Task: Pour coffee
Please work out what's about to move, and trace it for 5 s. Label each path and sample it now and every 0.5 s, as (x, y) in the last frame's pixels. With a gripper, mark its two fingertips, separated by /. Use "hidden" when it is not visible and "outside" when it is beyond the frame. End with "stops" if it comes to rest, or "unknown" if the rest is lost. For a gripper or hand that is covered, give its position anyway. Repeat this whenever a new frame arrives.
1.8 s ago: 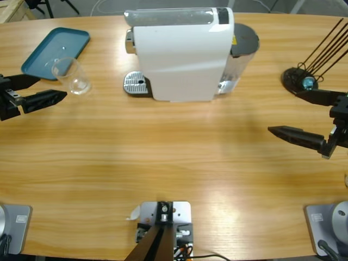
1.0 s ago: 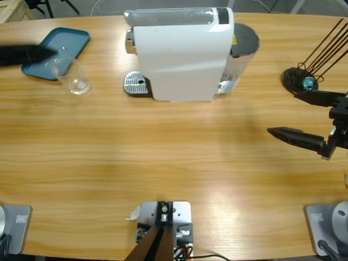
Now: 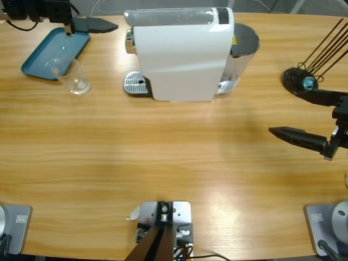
silver coffee machine lever: (169, 17) (169, 17) (169, 17) (169, 16) (170, 16) (169, 17) (169, 17) (169, 17) (169, 17) (169, 17) (182, 13)
left gripper: (119, 27)/(113, 0) (127, 24)/(121, 0) (136, 22)/(129, 0) (135, 18)/(130, 1) (127, 12)/(127, 1) outside (114, 21)/(117, 0) (122, 18)/(120, 0) (131, 16)/(129, 0) (135, 15)/(134, 3) (134, 13)/(133, 7)

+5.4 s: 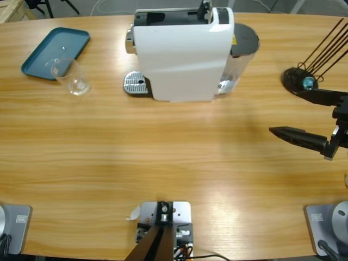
left gripper: outside outside (35, 49)/(0, 38) (45, 60)/(8, 47) (52, 69)/(15, 55) (54, 70)/(17, 56) (55, 71)/(18, 57) (55, 71)/(18, 57) (56, 71)/(19, 58) (57, 72)/(20, 59) (58, 73)/(23, 60)
right gripper: (269, 129)/(296, 95) (273, 122)/(302, 90) (277, 116)/(309, 85) (278, 103)/(310, 81) (293, 88)/(321, 77) (309, 80)/(334, 76) (301, 83)/(327, 79) (299, 82)/(324, 78) (298, 82)/(321, 78) (297, 82)/(320, 78) (300, 83)/(315, 79)

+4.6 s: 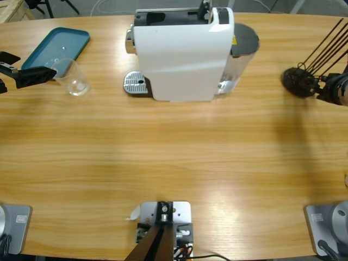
left gripper: (57, 72)/(21, 59) (59, 73)/(23, 60) (60, 74)/(25, 61) (60, 74)/(26, 61) (61, 74)/(27, 61) (63, 74)/(28, 61) (64, 75)/(30, 62) (65, 76)/(31, 62) stops
right gripper: (297, 82)/(319, 78) (301, 83)/(314, 79) (304, 82)/(313, 78) (307, 80)/(314, 76) (322, 83)/(328, 73) (310, 78)/(324, 70) (302, 79)/(317, 72) (299, 81)/(312, 75) stops

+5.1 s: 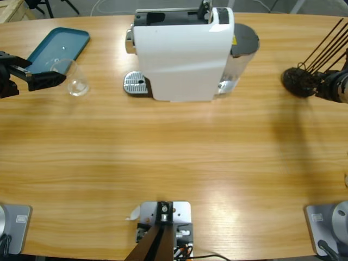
left gripper: (67, 77)/(33, 63) (67, 77)/(33, 63) (68, 77)/(33, 64) (68, 78)/(34, 65) (69, 78)/(35, 65) (69, 79)/(36, 65) (71, 80)/(38, 66) stops
right gripper: (299, 83)/(314, 76) (299, 83)/(312, 76) (301, 82)/(308, 74) (303, 81)/(309, 73) (308, 80)/(316, 70) (310, 79)/(319, 69) (299, 80)/(310, 73) (299, 81)/(309, 74) (302, 82)/(308, 74) (307, 82)/(311, 73) (315, 75)/(325, 69)

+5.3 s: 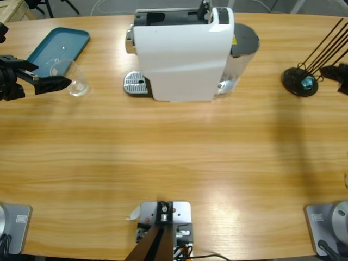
blue coffee capsule: (308, 83) (308, 83) (308, 83) (308, 83) hidden hidden hidden hidden hidden (321, 66) hidden
left gripper: (72, 82)/(39, 67) (74, 84)/(42, 69) (77, 85)/(44, 71) (79, 87)/(47, 73) (79, 87)/(47, 73) (80, 88)/(48, 74) stops
right gripper: (319, 70)/(336, 67) (312, 76)/(329, 72) (305, 81)/(323, 76) (299, 86)/(317, 80) (299, 84)/(314, 79) (298, 83)/(312, 78) (298, 83)/(311, 78) (302, 83)/(310, 77) (309, 75)/(316, 69) (315, 67)/(322, 61) outside

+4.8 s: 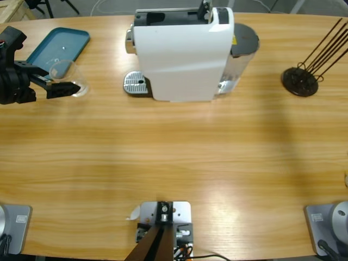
blue coffee capsule: hidden hidden (140, 85) (142, 52) (145, 19) (147, 11) (150, 14) (154, 14) hidden hidden hidden
left gripper: (81, 88)/(49, 73) (83, 89)/(52, 74) (85, 90)/(54, 76) (85, 91)/(55, 76) (86, 91)/(56, 76) (86, 91)/(56, 77) (86, 91)/(56, 77) (86, 91)/(56, 77) (87, 92)/(56, 77) (88, 93)/(58, 78) (89, 93)/(59, 79)
right gripper: outside outside (147, 98)/(145, 71) (148, 65)/(147, 44) (148, 33)/(150, 17) (149, 22)/(151, 10) (151, 26)/(154, 10) (154, 34)/(156, 3) (150, 30)/(153, 0) outside outside

